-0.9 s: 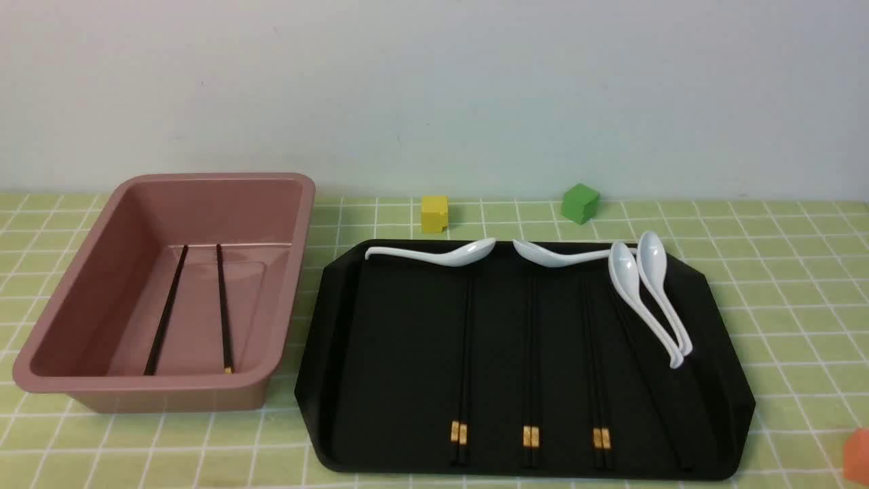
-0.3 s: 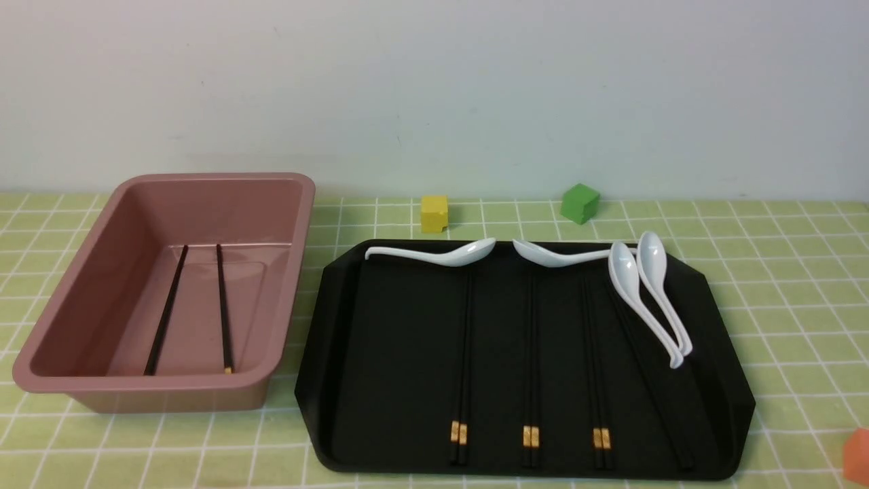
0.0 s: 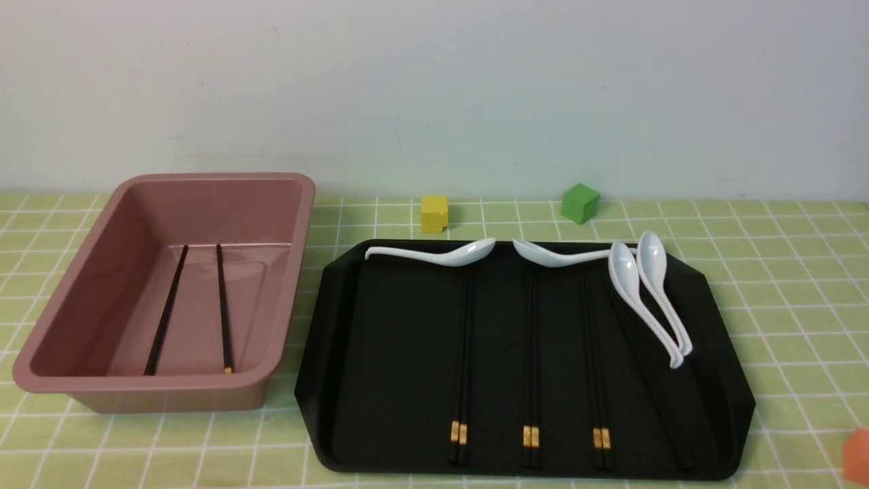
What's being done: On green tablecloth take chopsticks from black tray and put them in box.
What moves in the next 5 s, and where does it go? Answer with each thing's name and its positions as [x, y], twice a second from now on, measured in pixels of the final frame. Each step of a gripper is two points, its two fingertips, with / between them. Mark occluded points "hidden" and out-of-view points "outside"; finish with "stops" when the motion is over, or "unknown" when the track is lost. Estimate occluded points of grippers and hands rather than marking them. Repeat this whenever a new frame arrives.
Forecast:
black chopstick with gold band: [462, 369] [462, 369] [462, 369] [462, 369] [462, 369] [462, 369] [461, 369] [452, 331] [385, 194] [208, 275] [181, 301]
black chopstick with gold band: [468, 369] [468, 369] [468, 369] [468, 369] [468, 369] [468, 369] [468, 369] [459, 331] [392, 195] [215, 275] [192, 300]
robot's left gripper: outside outside outside [14, 415]/[3, 402] outside [407, 432]/[428, 430] [440, 393]/[481, 397] [458, 401]/[471, 402] [335, 161]/[351, 160] [169, 310]/[183, 305] [174, 331]/[201, 323]

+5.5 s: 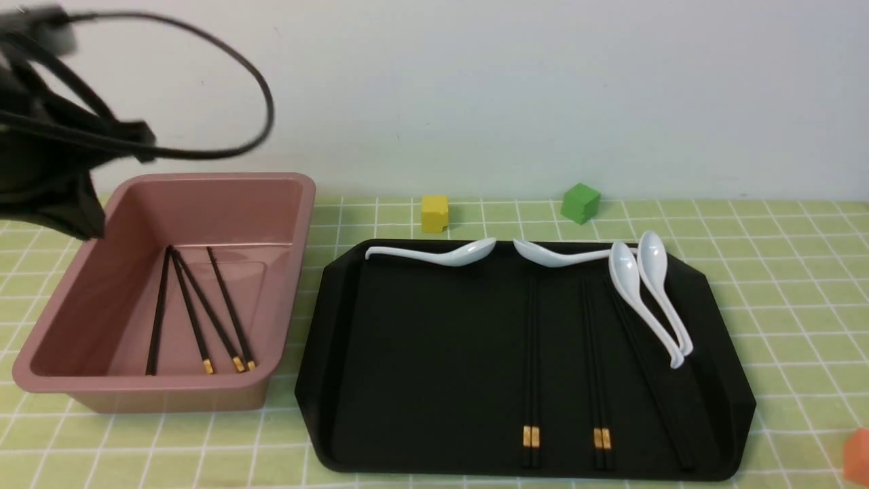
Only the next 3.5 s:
robot's left gripper: [93, 226]/[93, 226] [17, 352]/[17, 352] [45, 481]/[45, 481] outside outside stops

